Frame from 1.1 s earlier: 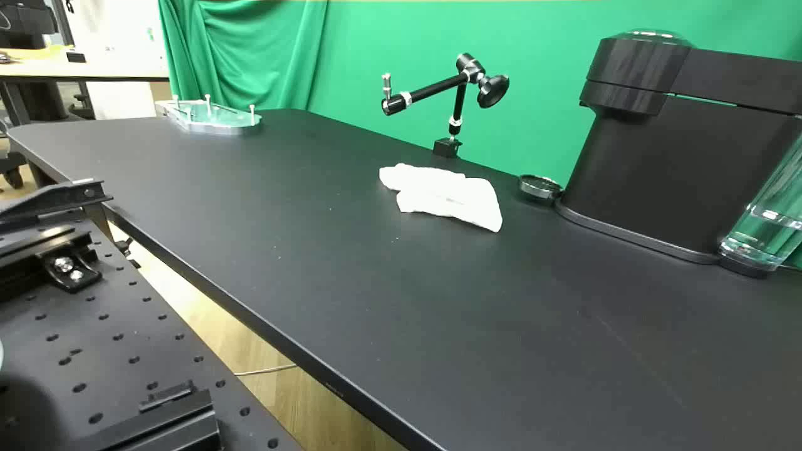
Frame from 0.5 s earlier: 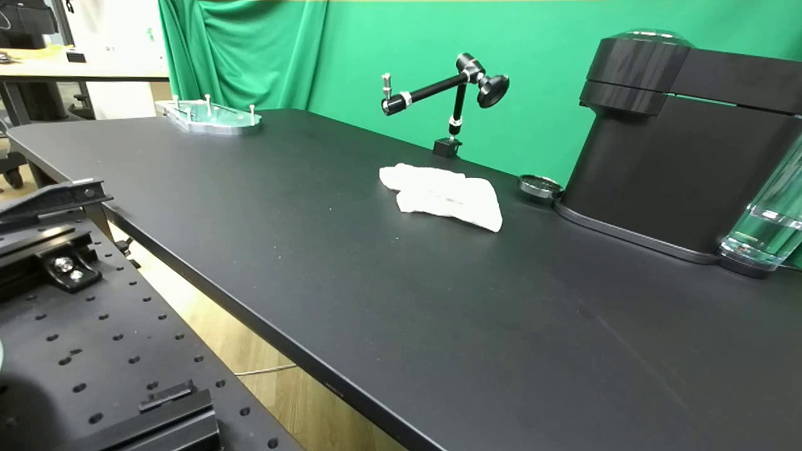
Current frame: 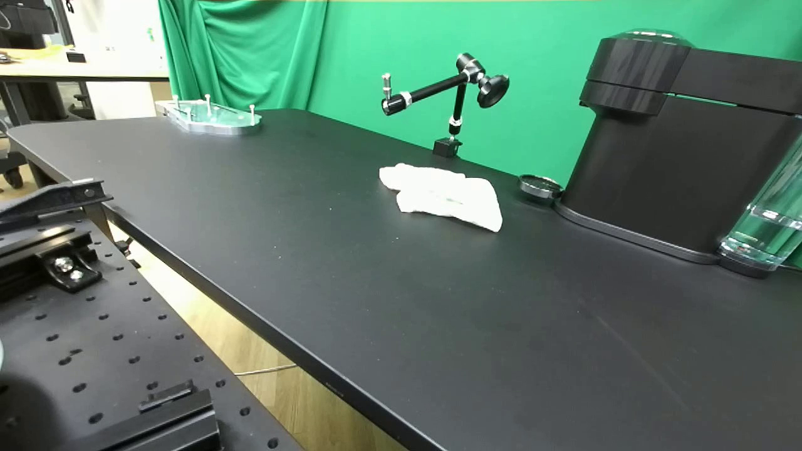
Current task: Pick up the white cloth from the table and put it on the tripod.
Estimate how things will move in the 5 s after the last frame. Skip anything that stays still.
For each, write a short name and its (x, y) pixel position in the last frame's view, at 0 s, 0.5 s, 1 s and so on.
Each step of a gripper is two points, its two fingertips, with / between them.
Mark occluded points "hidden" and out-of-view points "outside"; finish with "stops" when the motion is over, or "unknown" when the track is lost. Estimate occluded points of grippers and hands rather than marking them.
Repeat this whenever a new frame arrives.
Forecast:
gripper: outside outside (559, 65)/(494, 62) (552, 77)/(489, 73) (543, 91)/(481, 86) (501, 148)/(447, 139) (466, 169)/(418, 155) (468, 179)/(421, 164) (467, 179)/(420, 163) (478, 179)/(431, 165) (467, 199)/(434, 189)

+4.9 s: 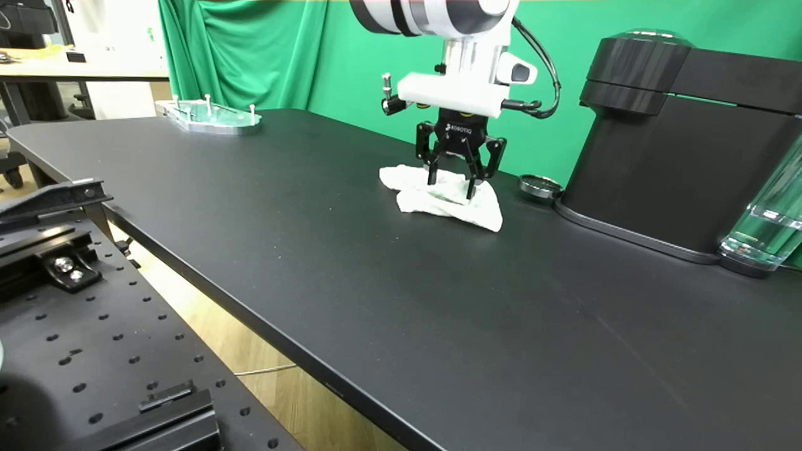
white cloth: (445, 195) (445, 195) (446, 193) (439, 162) (427, 105) (413, 109) (409, 115) (407, 121) (406, 127) stops
gripper: (470, 198)/(433, 187) (458, 196)/(445, 192) (457, 181)/(456, 180) (446, 113)/(446, 113) (428, 44)/(427, 44) (388, 45)/(388, 45) (367, 76)/(366, 76) (368, 104)/(367, 104) (369, 114)/(368, 114) (369, 117)/(356, 116) (358, 110)/(323, 111)

